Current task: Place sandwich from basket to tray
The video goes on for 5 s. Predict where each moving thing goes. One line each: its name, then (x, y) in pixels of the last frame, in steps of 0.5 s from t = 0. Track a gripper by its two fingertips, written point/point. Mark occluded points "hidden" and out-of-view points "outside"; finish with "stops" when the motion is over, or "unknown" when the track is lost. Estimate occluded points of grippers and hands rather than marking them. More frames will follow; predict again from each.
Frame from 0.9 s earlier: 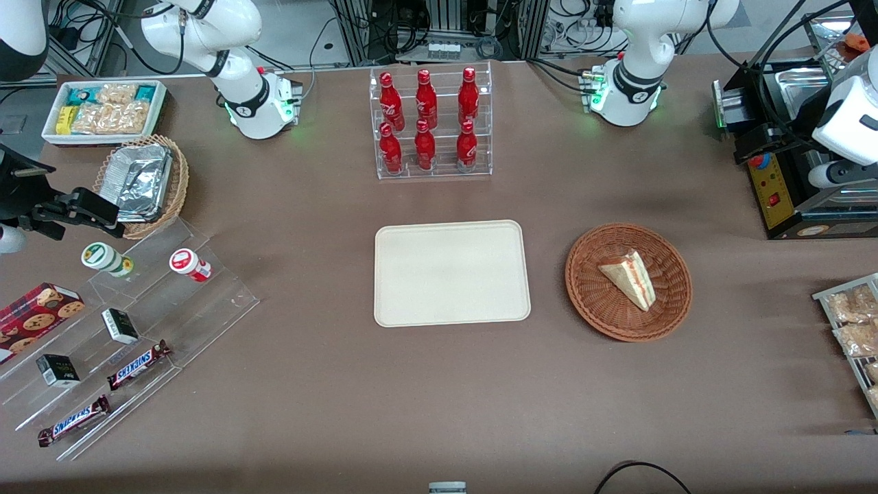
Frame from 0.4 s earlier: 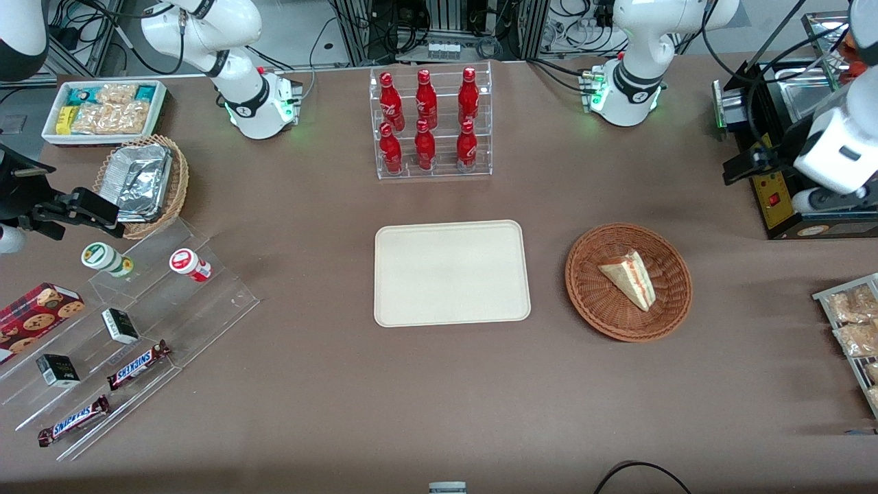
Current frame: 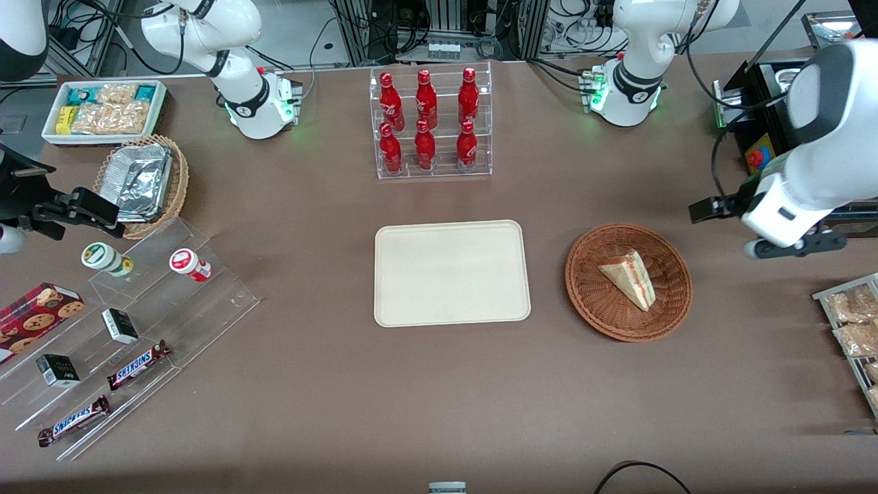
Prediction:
triangular sandwich: (630, 279) (630, 279) (630, 279) (630, 279) (630, 279) (630, 279) (603, 276) (555, 273) (508, 269) (467, 270) (456, 272)
gripper: (694, 219)/(742, 212) (664, 243)/(707, 237) (643, 253)/(681, 242) (623, 271)/(650, 246) (619, 278)/(642, 251) (615, 281)/(636, 256) (624, 271)/(632, 262) (596, 249)/(602, 246) (509, 245)/(516, 243) (456, 255)/(461, 253) (450, 259)/(456, 257)

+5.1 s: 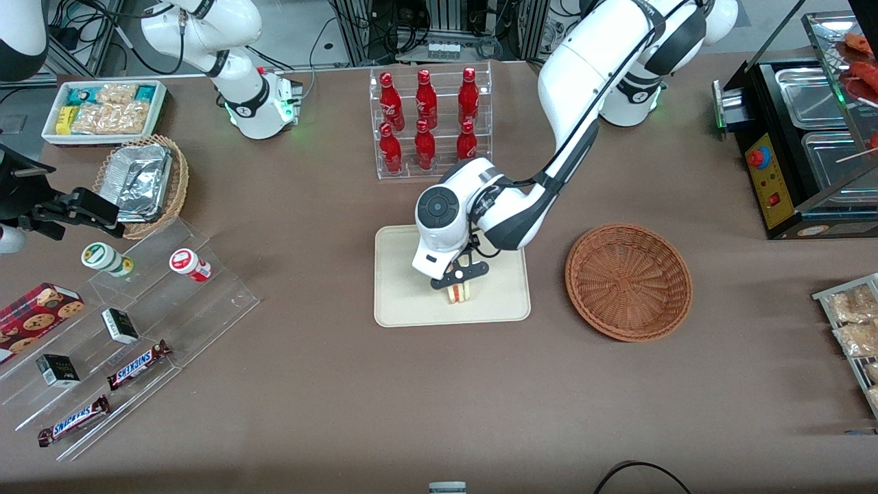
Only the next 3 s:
gripper: (450, 260)/(456, 257) (438, 265)/(465, 256) (437, 251)/(476, 242) (477, 246)/(519, 233) (546, 249)/(591, 241) (610, 223)/(660, 221) (688, 187)/(742, 191)

